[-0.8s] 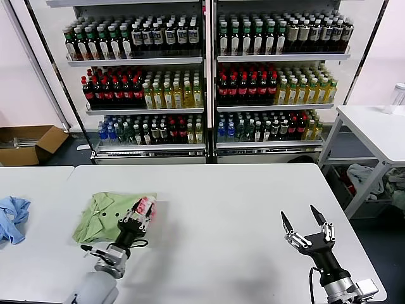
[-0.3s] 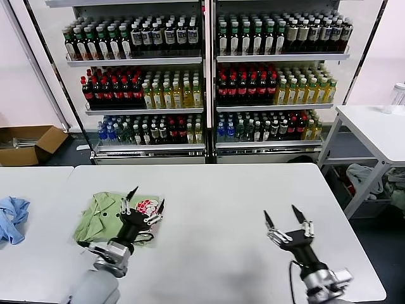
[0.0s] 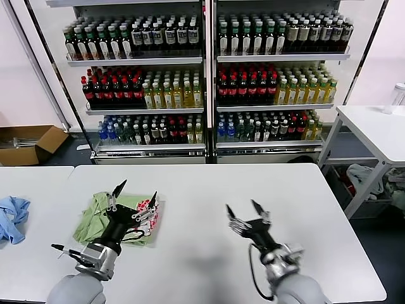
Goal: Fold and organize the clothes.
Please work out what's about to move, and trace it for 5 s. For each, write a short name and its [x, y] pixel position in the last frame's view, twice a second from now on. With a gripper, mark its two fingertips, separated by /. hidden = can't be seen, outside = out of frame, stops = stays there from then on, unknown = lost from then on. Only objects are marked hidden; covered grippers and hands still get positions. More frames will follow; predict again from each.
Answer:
green collared shirt: [118, 219] [118, 219] [118, 219] [124, 217] [130, 216] [135, 214] [170, 207] [185, 205] stops
robot's left gripper: [126, 182]/[155, 193] [119, 184]/[150, 193] [117, 185]/[149, 194] [117, 186]/[149, 195] [117, 188]/[149, 195] [114, 185]/[147, 192] [118, 188]/[150, 194] [119, 189]/[151, 195] [122, 190]/[153, 198] [113, 203]/[144, 209] [109, 211]/[139, 216]
robot's right gripper: [251, 203]/[227, 207] [193, 209]/[171, 214] [166, 215]/[144, 220] [155, 217]/[137, 221] [146, 217]/[140, 218] [160, 212]/[158, 213] [202, 204]/[200, 205] [230, 187]/[218, 193] [286, 183]/[260, 188] [331, 218]/[298, 218] [341, 232]/[306, 230]

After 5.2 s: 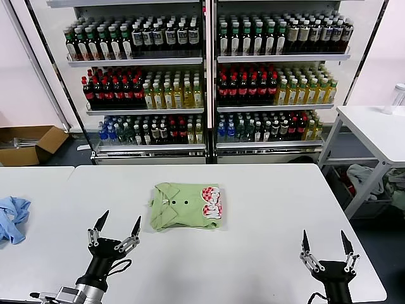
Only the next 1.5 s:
robot's left gripper: [108, 212]/[139, 217] [104, 216]/[134, 220] [96, 219]/[126, 222] [91, 218]/[122, 221]
robot's right gripper: [341, 233]/[306, 232] [334, 235]/[300, 236] [323, 235]/[291, 239] [320, 236]/[289, 240]

